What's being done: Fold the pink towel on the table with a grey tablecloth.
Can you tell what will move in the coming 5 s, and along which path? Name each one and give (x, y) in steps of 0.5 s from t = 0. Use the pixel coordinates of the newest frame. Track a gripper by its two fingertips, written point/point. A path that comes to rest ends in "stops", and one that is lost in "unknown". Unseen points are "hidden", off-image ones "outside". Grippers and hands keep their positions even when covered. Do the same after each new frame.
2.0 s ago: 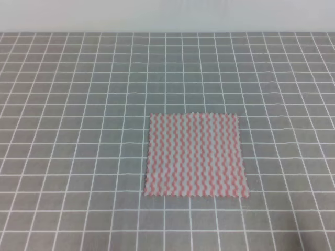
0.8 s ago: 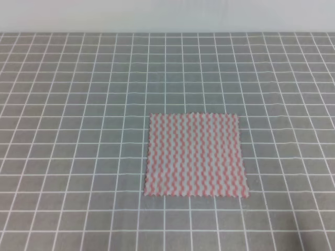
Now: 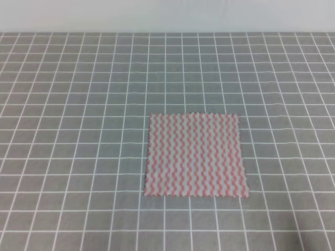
left gripper: outside outside outside outside outside outside outside outside (80, 170)/(79, 179) (124, 171)/(121, 180) (162, 167)/(158, 176)
right gripper: outside outside outside outside outside outside outside outside (258, 188)/(261, 198) (256, 182)/(259, 191) (245, 180)/(254, 192)

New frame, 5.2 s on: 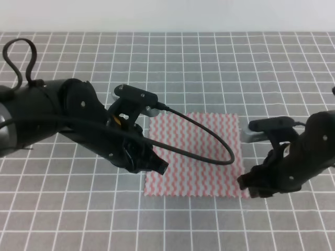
pink and white zigzag towel: (195, 155) (195, 155) (195, 155) (192, 153) (187, 149) (187, 146) (187, 144) (187, 142) (188, 141) (191, 138) (193, 138)
left gripper: (167, 165)/(163, 173) (168, 163)/(164, 172) (168, 163)/(164, 172) (159, 172)/(154, 180) (153, 170)/(146, 191) (157, 178)/(148, 197) (162, 186)/(149, 203) (167, 187)/(153, 204) (166, 174)/(158, 199) (169, 153)/(169, 181) (168, 146)/(171, 175)
right gripper: (239, 182)/(251, 196) (230, 177)/(243, 192) (226, 176)/(241, 190) (218, 151)/(233, 166) (215, 137)/(229, 150) (213, 131)/(228, 142) (211, 125)/(226, 135) (210, 122)/(225, 131) (211, 122)/(226, 131) (212, 123)/(227, 131) (213, 127)/(229, 135)

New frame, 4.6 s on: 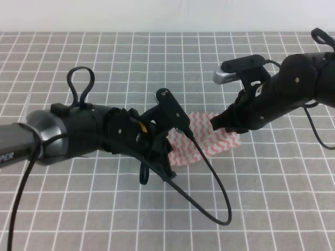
pink and white zigzag towel: (192, 138) (193, 138) (194, 137) (195, 136) (195, 135) (195, 133) (195, 133) (195, 132) (195, 131) stops
left gripper: (170, 149)/(172, 177) (167, 145)/(171, 174) (165, 142)/(171, 171) (171, 131)/(175, 159) (174, 126)/(177, 154) (176, 125)/(180, 152) (176, 122)/(181, 149) (175, 118)/(180, 145) (174, 117)/(179, 144) (173, 115)/(178, 142) (171, 113)/(175, 138)
right gripper: (212, 123)/(227, 131) (213, 127)/(230, 136) (214, 130)/(232, 138) (215, 130)/(233, 137) (217, 127)/(235, 133) (217, 123)/(233, 128) (216, 122)/(231, 127) (215, 125)/(230, 129) (216, 122)/(230, 126) (217, 119)/(229, 124) (219, 118)/(231, 123)

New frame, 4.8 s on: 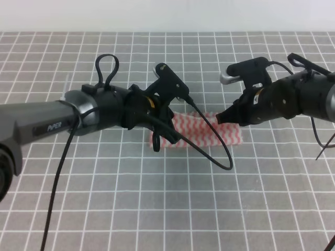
pink and white zigzag towel: (195, 130) (195, 129) (195, 128) (195, 129) (195, 129) (192, 128) (189, 128) (180, 128) (176, 127) (174, 128) (172, 128)
left gripper: (173, 115)/(177, 141) (168, 110)/(171, 134) (163, 106)/(166, 127) (161, 106)/(168, 124) (155, 142)/(173, 142) (155, 143)/(173, 144) (155, 144)/(173, 146) (140, 122)/(161, 122) (127, 101)/(153, 98) (126, 97)/(153, 93) (126, 97)/(153, 93)
right gripper: (217, 118)/(229, 122) (221, 117)/(235, 124) (224, 117)/(241, 126) (222, 109)/(237, 121) (217, 123)/(229, 139) (214, 115)/(226, 130) (210, 107)/(224, 121) (198, 101)/(206, 116) (184, 106)/(189, 122) (172, 111)/(174, 129) (164, 111)/(163, 132)

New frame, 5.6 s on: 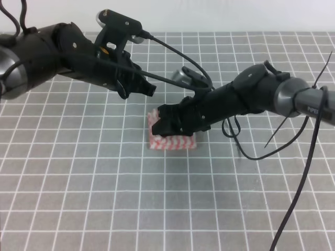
left gripper: (126, 96)/(153, 93) (131, 98)/(157, 97) (157, 116)/(162, 114) (156, 139)/(163, 134) (141, 75)/(146, 61) (76, 85)/(77, 50) outside outside outside outside outside
right gripper: (159, 110)/(153, 131) (159, 98)/(151, 118) (173, 118)/(178, 136) (183, 80)/(191, 96) (236, 47)/(237, 60) (321, 72)/(318, 85) outside outside outside outside outside

